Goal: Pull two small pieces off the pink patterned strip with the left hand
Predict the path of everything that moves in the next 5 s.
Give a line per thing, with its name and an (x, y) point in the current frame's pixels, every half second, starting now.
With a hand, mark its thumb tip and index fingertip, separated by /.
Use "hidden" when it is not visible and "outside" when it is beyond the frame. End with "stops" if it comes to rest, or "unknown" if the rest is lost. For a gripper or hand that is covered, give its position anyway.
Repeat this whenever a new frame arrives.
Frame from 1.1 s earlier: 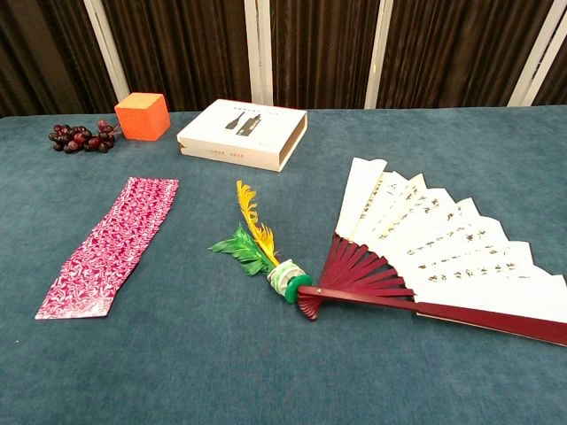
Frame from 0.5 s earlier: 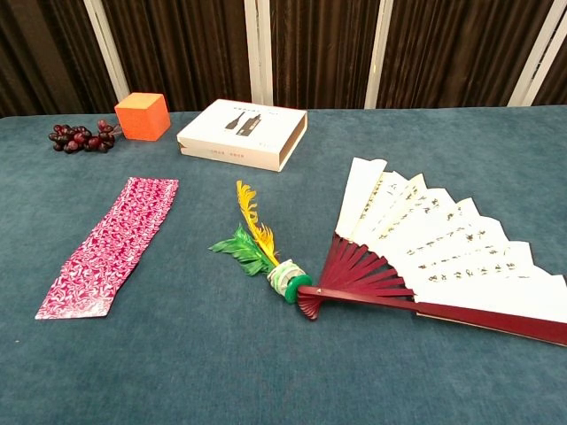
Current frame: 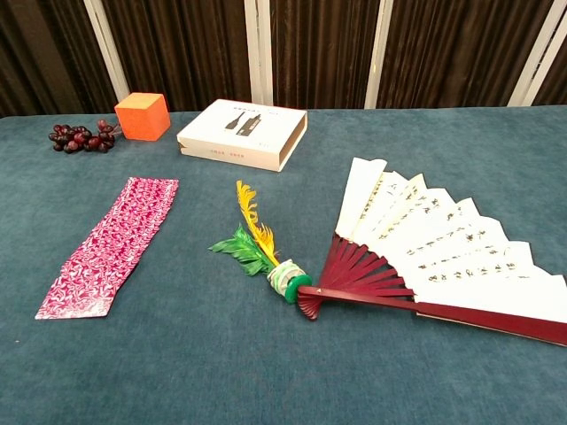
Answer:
pink patterned card: (79, 298) (79, 298) (79, 298) (78, 301) (76, 306) (73, 309) (65, 319) (56, 338) (49, 358) stops
left robot hand: outside outside (0, 294)/(49, 250) (1, 326)/(70, 283) (3, 335)/(76, 295) (0, 354)/(62, 311) (0, 363)/(54, 319) (0, 357)/(50, 313) (0, 335)/(52, 288) (0, 282)/(71, 236) (37, 282)/(101, 248)

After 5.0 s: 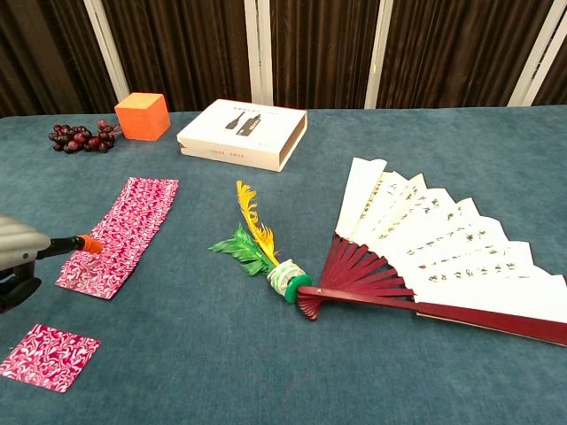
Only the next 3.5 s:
pink patterned card: (93, 276) (92, 277) (86, 282) (64, 283) (31, 282) (0, 285) stops
left robot hand: (37, 282)/(101, 248) (37, 302)/(105, 267) (29, 312)/(99, 275) (8, 317)/(76, 278) (1, 315)/(42, 276) (0, 317)/(4, 279) outside outside

